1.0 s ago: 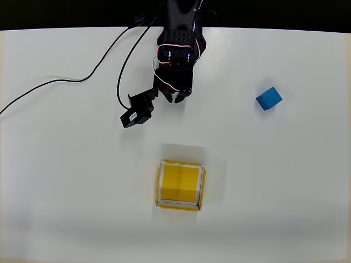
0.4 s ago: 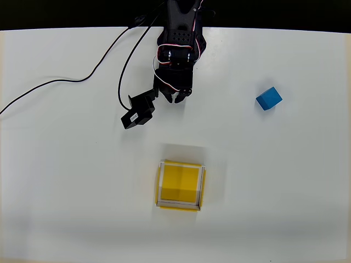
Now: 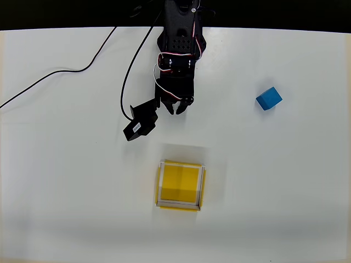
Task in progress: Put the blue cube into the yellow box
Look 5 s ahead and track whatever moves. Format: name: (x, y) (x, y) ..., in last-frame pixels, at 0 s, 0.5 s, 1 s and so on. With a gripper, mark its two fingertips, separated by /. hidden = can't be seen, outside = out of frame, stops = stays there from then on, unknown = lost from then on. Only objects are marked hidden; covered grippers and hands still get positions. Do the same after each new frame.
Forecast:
blue cube: (269, 99) (269, 99) (269, 99) (269, 99) (269, 99) (269, 99) (269, 99) (266, 104) (263, 109) (267, 115) (261, 131)
gripper: (173, 112)/(173, 112) (204, 134)/(223, 132) (240, 125)/(270, 115) (267, 108)/(293, 90) (259, 103)/(284, 86) (258, 106)/(282, 89) (257, 108)/(278, 94) (259, 109)/(271, 100) (255, 112)/(266, 103) (257, 120)/(267, 111) (252, 135)/(263, 125)

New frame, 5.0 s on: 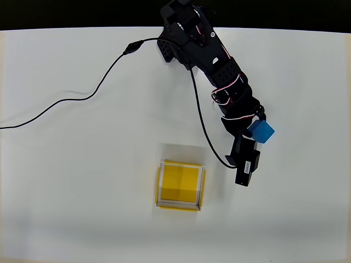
blue cube: (261, 131) (237, 172) (200, 190) (190, 190) (180, 189) (169, 189) stops
gripper: (252, 135)/(263, 125) (226, 178)/(239, 171) (189, 194)/(204, 190) (161, 191)/(177, 191) (163, 188)/(179, 189) (168, 187)/(190, 187) (159, 190)/(168, 190) (165, 149)/(165, 149) (176, 121)/(176, 121) (175, 102)/(175, 102) (173, 102)/(174, 102)

